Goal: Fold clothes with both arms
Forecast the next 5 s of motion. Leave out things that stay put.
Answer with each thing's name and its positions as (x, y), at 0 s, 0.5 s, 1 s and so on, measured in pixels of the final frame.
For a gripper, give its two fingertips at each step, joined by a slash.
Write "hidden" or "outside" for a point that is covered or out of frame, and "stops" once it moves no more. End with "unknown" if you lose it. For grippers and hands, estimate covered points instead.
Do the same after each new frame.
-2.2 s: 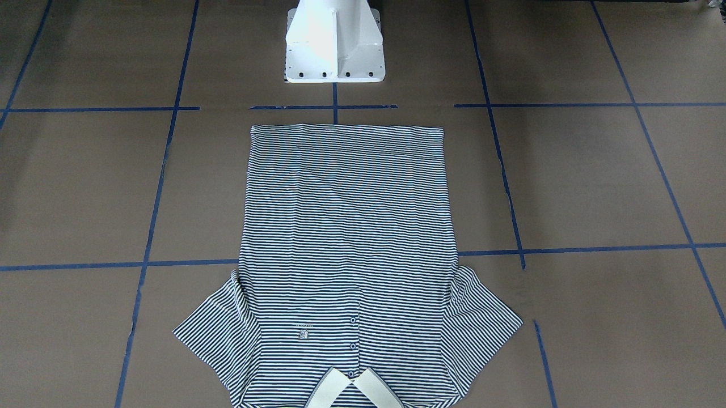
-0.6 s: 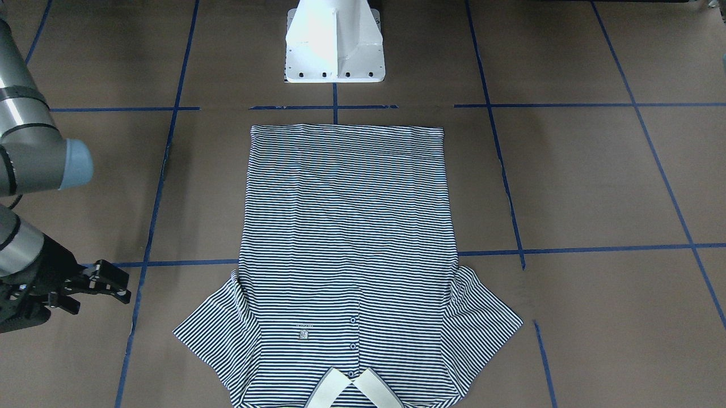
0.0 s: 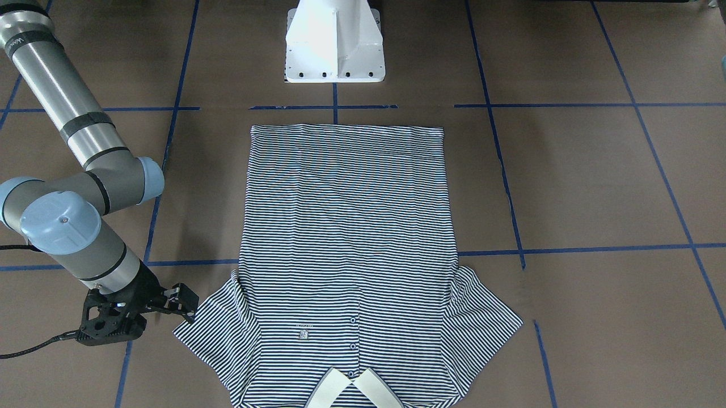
robot's left gripper: outside outside outside outside outside outside outside outside outside/(682, 235) (609, 273)/(560, 269) (579, 310)/(536, 314)
robot's right gripper: (192, 321)/(147, 328) (197, 325)/(155, 331) (193, 329)/(163, 333) (192, 332)/(178, 334) (203, 335)/(203, 335) (265, 323)/(264, 323) (306, 319)/(305, 319) (308, 325)/(301, 327) (323, 313)/(285, 324) (309, 266)/(261, 274) (292, 254)/(246, 258)

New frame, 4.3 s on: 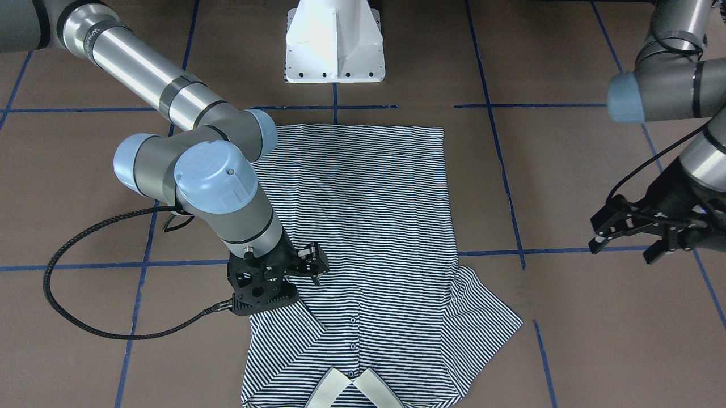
robot's left gripper: (648, 261)/(596, 250) (593, 299)/(548, 300) (555, 317)/(513, 325) (536, 320)/(497, 328) (531, 321)/(494, 328) (528, 322)/(497, 329) (519, 326)/(504, 329) (507, 329)/(506, 329) (478, 319)/(477, 320) (422, 326)/(421, 326) (401, 334)/(400, 334)
robot's right gripper: (316, 284)/(268, 295) (300, 256)/(252, 260) (291, 251)/(245, 256) (299, 248)/(252, 253) stops

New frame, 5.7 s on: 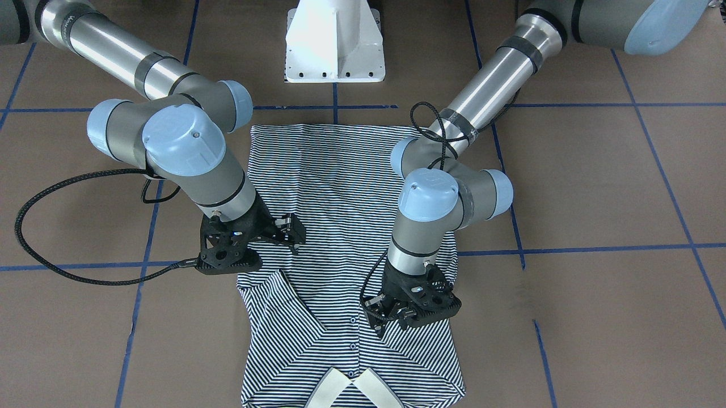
robot's left gripper: (399, 329)/(380, 334) (410, 307)/(367, 314) (463, 252)/(418, 251) (482, 213)/(437, 206) (480, 205)/(434, 197) (480, 203)/(434, 195) (481, 204)/(435, 195) (481, 205)/(436, 196) (481, 205)/(436, 197) (485, 189)/(444, 187) (457, 131)/(426, 139)
robot's right gripper: (295, 251)/(249, 255) (289, 240)/(244, 244) (262, 185)/(222, 185) (274, 137)/(239, 135) (271, 131)/(238, 128) (268, 130)/(239, 127) (269, 130)/(243, 127) (263, 132)/(251, 130) (261, 132)/(260, 132) (266, 131)/(265, 131) (267, 128)/(267, 128)

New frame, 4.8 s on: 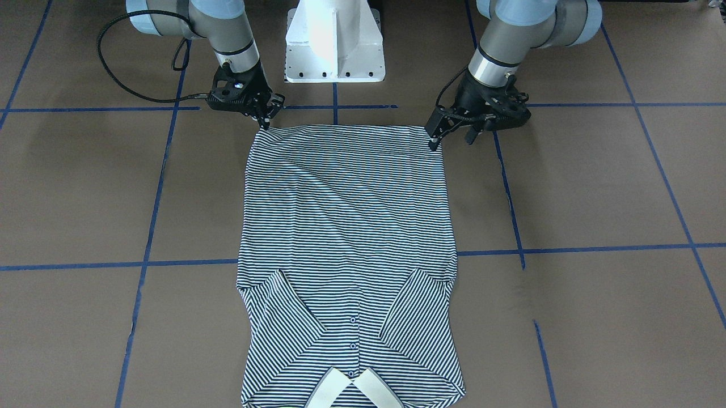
striped polo shirt: (351, 271) (351, 271) (351, 271) (351, 271) (351, 271) (351, 270) (351, 268) (351, 266) (348, 252) (344, 228) (342, 219)
robot's left gripper: (467, 146)/(433, 151) (446, 114)/(418, 126) (448, 119)/(422, 132) (450, 123)/(425, 135) (449, 125)/(427, 137) (447, 127)/(427, 137) (438, 133)/(435, 134) (432, 124)/(431, 124) (427, 97)/(426, 98) (419, 65)/(418, 65) (421, 74)/(420, 74)
robot's right gripper: (267, 128)/(266, 128) (269, 127)/(268, 127) (270, 126)/(269, 126) (270, 125)/(269, 125) (270, 125)/(269, 125) (270, 125)/(269, 125) (270, 125)/(269, 125) (268, 121)/(267, 121) (247, 100)/(246, 100) (235, 72)/(234, 72) (248, 100)/(247, 100)

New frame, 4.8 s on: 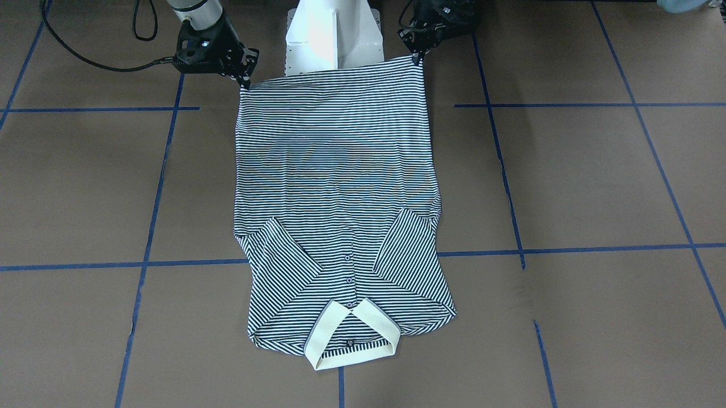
striped polo shirt: (341, 211) (342, 238) (344, 254) (347, 264) (350, 274) stops
robot's left gripper: (416, 65)/(416, 65) (439, 113)/(438, 113) (460, 188)/(459, 188) (478, 252)/(477, 253) (476, 285)/(475, 285) (474, 289)/(473, 290) (470, 290)/(468, 291) (478, 285)/(459, 295) (484, 277)/(449, 295) (477, 271)/(440, 287) (478, 269)/(441, 286)
robot's right gripper: (247, 87)/(246, 87) (237, 142)/(236, 142) (233, 211)/(231, 211) (246, 279)/(245, 279) (239, 316)/(238, 316) (239, 323)/(238, 322) (247, 317)/(246, 317) (260, 315)/(238, 314) (271, 282)/(228, 283) (259, 233)/(220, 236) (261, 224)/(227, 227)

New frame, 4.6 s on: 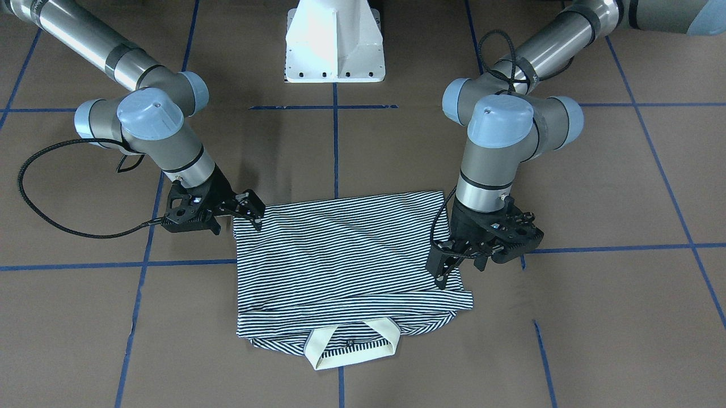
striped polo shirt: (348, 275) (348, 275) (348, 275) (348, 275) (348, 275) (348, 275) (331, 253) (294, 206) (269, 172) (259, 154) (259, 154)
robot's left gripper: (477, 270)/(440, 287) (478, 269)/(442, 286) (479, 269)/(442, 285) (480, 269)/(443, 285) (480, 269)/(443, 285) (479, 269)/(443, 285) (477, 267)/(440, 282) (477, 263)/(440, 279) (473, 249)/(436, 262) (470, 245)/(433, 258) (422, 190)/(386, 198)
robot's right gripper: (259, 230)/(221, 233) (260, 224)/(228, 227) (257, 222)/(227, 224) (257, 217)/(227, 218) (252, 218)/(233, 218) (243, 218)/(242, 218) (237, 195)/(236, 195) (223, 124)/(222, 124) (207, 83)/(206, 83) (215, 70)/(204, 68) (247, 83)/(215, 79)

